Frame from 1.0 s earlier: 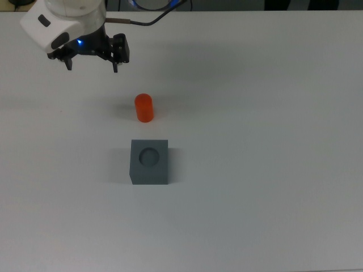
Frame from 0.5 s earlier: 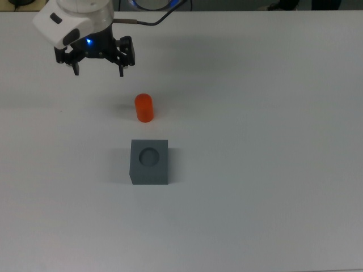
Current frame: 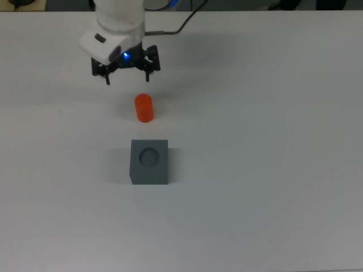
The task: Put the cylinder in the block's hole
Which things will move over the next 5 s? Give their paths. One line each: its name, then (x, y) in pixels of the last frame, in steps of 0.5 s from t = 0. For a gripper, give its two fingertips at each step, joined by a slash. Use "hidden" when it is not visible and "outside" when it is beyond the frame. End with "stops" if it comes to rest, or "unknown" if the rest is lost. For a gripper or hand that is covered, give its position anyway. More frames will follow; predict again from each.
orange cylinder: (144, 108) (144, 108) (144, 109) (141, 114) (140, 128) (148, 146) (149, 150) stops
gripper: (107, 80)/(144, 78) (125, 101)/(158, 96) (135, 104)/(155, 101) (131, 109)/(150, 107) (126, 121)/(147, 120) (135, 142)/(156, 140) (142, 142)/(163, 141) (130, 141)/(161, 139) (113, 118)/(151, 116) (91, 89)/(131, 90) (102, 91)/(140, 91)

